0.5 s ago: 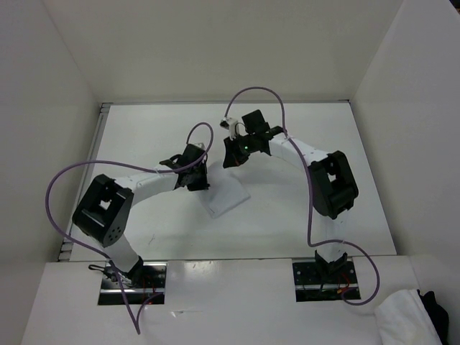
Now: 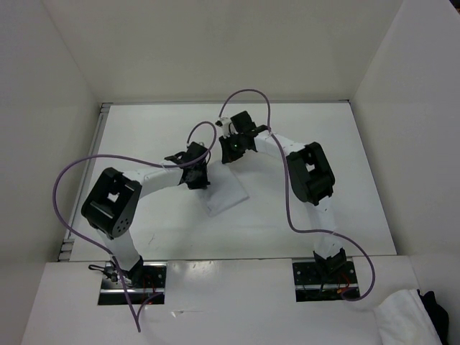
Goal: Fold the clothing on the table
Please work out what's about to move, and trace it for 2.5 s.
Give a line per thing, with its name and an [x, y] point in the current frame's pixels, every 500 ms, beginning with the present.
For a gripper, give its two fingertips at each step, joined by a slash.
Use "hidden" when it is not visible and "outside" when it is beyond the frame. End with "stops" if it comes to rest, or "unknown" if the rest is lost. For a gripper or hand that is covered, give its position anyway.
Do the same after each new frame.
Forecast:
folded white cloth: [222, 188] [215, 186] [214, 185] [217, 180] [223, 169] [225, 165]
robot's left gripper: [204, 186]/[204, 186] [201, 175]/[201, 175] [199, 172]/[199, 172] [198, 169]/[198, 169] [206, 149]/[206, 149] [182, 123]/[206, 120]
robot's right gripper: [222, 162]/[222, 162] [225, 161]/[225, 161] [221, 162]/[221, 162] [223, 160]/[223, 160] [236, 150]/[238, 149] [260, 135]/[283, 127]

